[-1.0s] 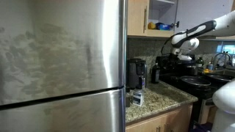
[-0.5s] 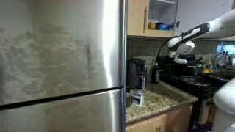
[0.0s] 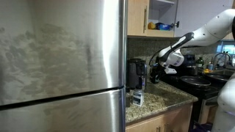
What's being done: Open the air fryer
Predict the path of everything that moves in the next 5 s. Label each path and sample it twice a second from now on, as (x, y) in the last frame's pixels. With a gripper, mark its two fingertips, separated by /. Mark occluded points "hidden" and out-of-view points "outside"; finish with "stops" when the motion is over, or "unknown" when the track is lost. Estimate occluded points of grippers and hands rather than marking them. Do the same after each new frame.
robot gripper: (149, 78)/(158, 77) (142, 81)/(151, 79) (139, 81)/(148, 80) (139, 81)/(146, 80) (141, 81)/(144, 81) (141, 81)/(144, 81) (142, 82)/(145, 81) (143, 82)/(145, 82) (143, 83)/(146, 82) (143, 84)/(147, 83) (142, 85)/(149, 85)

